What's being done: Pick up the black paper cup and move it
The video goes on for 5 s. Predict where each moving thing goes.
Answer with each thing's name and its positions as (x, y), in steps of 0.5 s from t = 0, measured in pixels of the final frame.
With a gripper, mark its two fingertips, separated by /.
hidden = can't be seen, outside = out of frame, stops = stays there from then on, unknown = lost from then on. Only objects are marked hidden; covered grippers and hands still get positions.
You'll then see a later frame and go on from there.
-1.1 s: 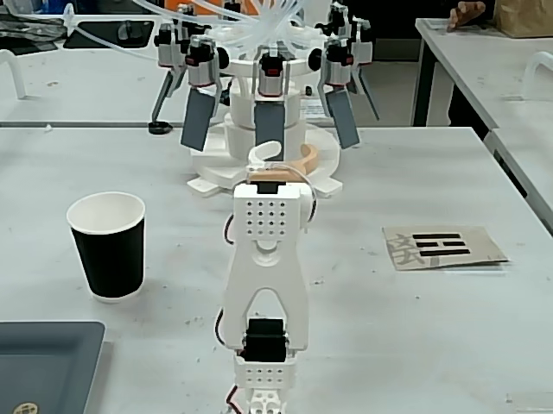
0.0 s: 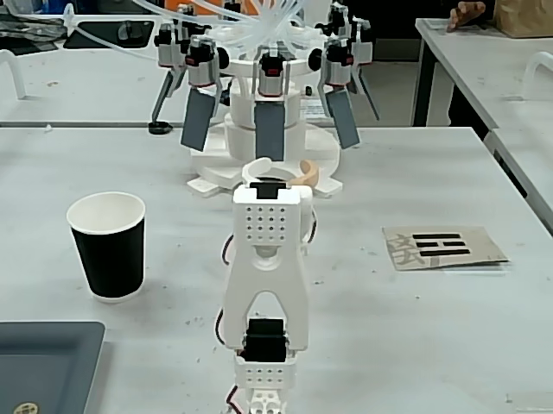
white and tan gripper: (269, 161)/(303, 163) (268, 176)/(307, 183) (245, 197)/(306, 204) (174, 196)/(273, 197) (128, 202)/(242, 192) (85, 219)/(205, 187) (66, 228)/(184, 184) (50, 230)/(165, 185) (42, 234)/(153, 189) (39, 239)/(146, 195) (36, 243)/(138, 201)

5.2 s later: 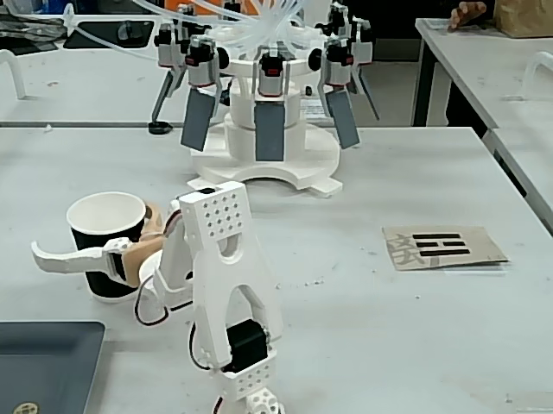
black paper cup: (107, 246) (111, 243) (116, 239) (127, 230) (143, 217) (163, 210) (192, 211) (221, 215) (251, 225) (263, 206) (265, 189)
white and tan gripper: (35, 245)/(135, 204) (56, 234)/(135, 204) (77, 223)/(135, 204) (95, 210)/(144, 197) (110, 195)/(161, 184) (131, 187)/(182, 178) (160, 188)/(213, 181) (191, 190)/(244, 185) (224, 199)/(276, 198) (237, 179)/(289, 181) (241, 162)/(290, 164)

